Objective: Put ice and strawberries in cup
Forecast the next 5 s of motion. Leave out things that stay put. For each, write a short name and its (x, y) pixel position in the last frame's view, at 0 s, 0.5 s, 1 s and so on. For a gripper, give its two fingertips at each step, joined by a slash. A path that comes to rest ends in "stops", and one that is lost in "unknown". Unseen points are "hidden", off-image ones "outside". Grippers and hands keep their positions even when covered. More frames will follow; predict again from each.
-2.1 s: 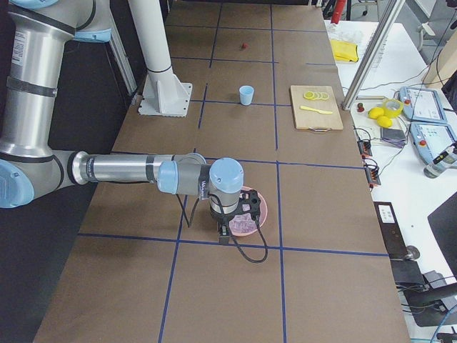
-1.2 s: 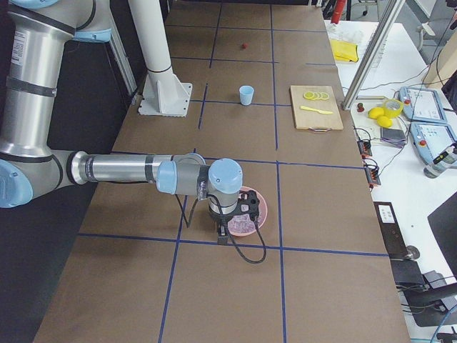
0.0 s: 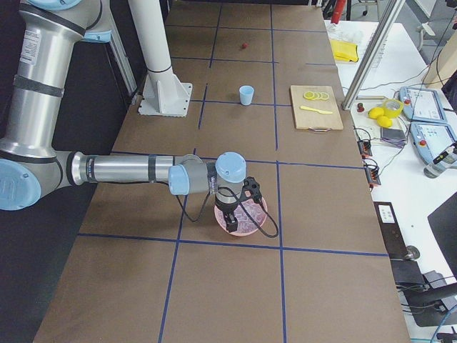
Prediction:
clear ice cube: (241, 218) hidden hidden hidden hidden hidden hidden (241, 218) (241, 200) (240, 164) (240, 128)
left gripper: (228, 231)/(235, 229) (233, 230)/(240, 228) (238, 230)/(245, 227) (240, 229)/(246, 226) (241, 229)/(247, 226) (242, 229)/(248, 225) (241, 225)/(246, 222) (239, 221)/(244, 218) (238, 200)/(243, 199) (238, 164)/(242, 163) (237, 128)/(242, 128)

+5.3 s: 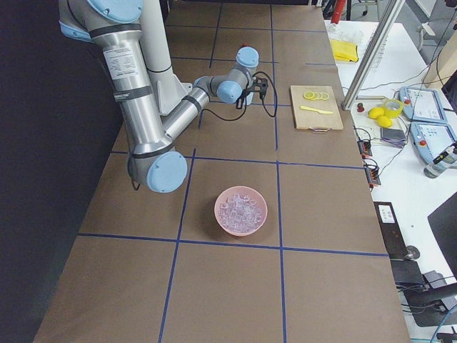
clear ice cube: (239, 109) (241, 93) hidden hidden hidden hidden hidden hidden hidden hidden hidden
left gripper: (237, 108)/(241, 109) (239, 92)/(243, 94) (240, 91)/(244, 92) (239, 94)/(244, 96) (236, 110)/(241, 111) (232, 126)/(237, 127) (230, 151)/(235, 152) (230, 188)/(235, 189) (231, 201)/(236, 203) (233, 209)/(238, 209) (234, 213)/(239, 214)

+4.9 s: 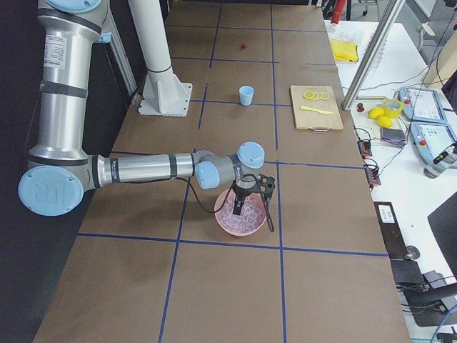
clear ice cube: hidden hidden (237, 211) (237, 211) (237, 210) (238, 208) (238, 201) (240, 168) (243, 127) (243, 108) (243, 90)
left gripper: (234, 214)/(239, 214) (234, 213)/(239, 213) (234, 211)/(239, 212) (234, 211)/(239, 212) (235, 210)/(240, 211) (235, 208)/(241, 209) (235, 201)/(240, 202) (237, 168)/(242, 169) (240, 126)/(246, 127) (240, 107)/(246, 109) (241, 88)/(246, 91)

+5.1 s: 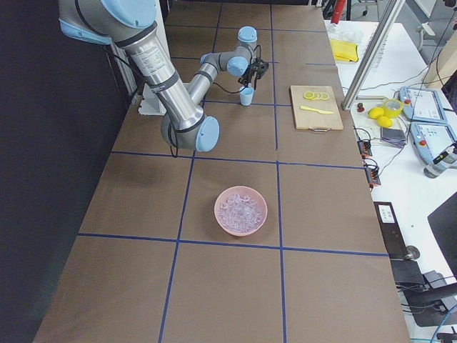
left gripper: (241, 83)/(246, 86) (241, 88)/(246, 91) (241, 93)/(246, 95) (237, 118)/(243, 120) (235, 156)/(241, 157) (241, 183)/(247, 183) (246, 211)/(253, 209) (248, 217)/(254, 216) (248, 220)/(255, 219) (247, 218)/(254, 216) (247, 215)/(255, 214)

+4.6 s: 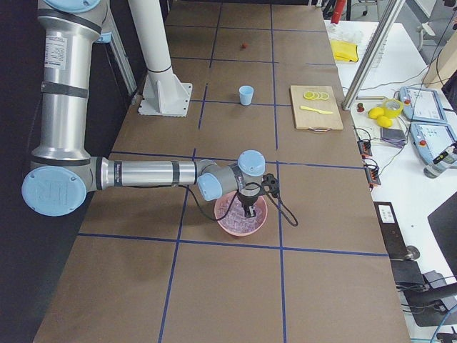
clear ice cube: (251, 217) (251, 214) (250, 200) (245, 162) (240, 125) (239, 100) (241, 86) hidden hidden hidden hidden
left gripper: (247, 217)/(254, 216) (247, 215)/(255, 214) (246, 201)/(253, 200) (242, 162)/(248, 163) (237, 124)/(243, 125) (236, 99)/(242, 101) (238, 85)/(243, 87) (239, 85)/(244, 87) (236, 93)/(242, 96) (232, 110)/(238, 112) (228, 127)/(233, 129)

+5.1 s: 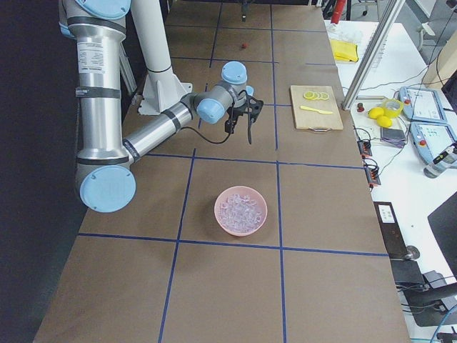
red strawberry: (244, 46) (244, 46) (244, 46) (244, 46) (244, 46) (244, 45) (246, 49) (247, 61) (247, 75) (248, 84) hidden
left gripper: (226, 131)/(232, 134) (224, 137)/(229, 139) (221, 142)/(226, 144) (220, 145)/(225, 146) (220, 145)/(225, 146) (220, 143)/(225, 144) (219, 144)/(224, 145) (217, 145)/(223, 145) stops
right gripper: (243, 20)/(246, 20) (244, 31)/(247, 31) (245, 42)/(248, 41) (245, 48)/(248, 47) (243, 48)/(246, 47) (243, 47)/(246, 46) (244, 51)/(248, 50) (245, 63)/(249, 61) (245, 78)/(249, 76) (245, 84)/(249, 83) (244, 78)/(247, 77)

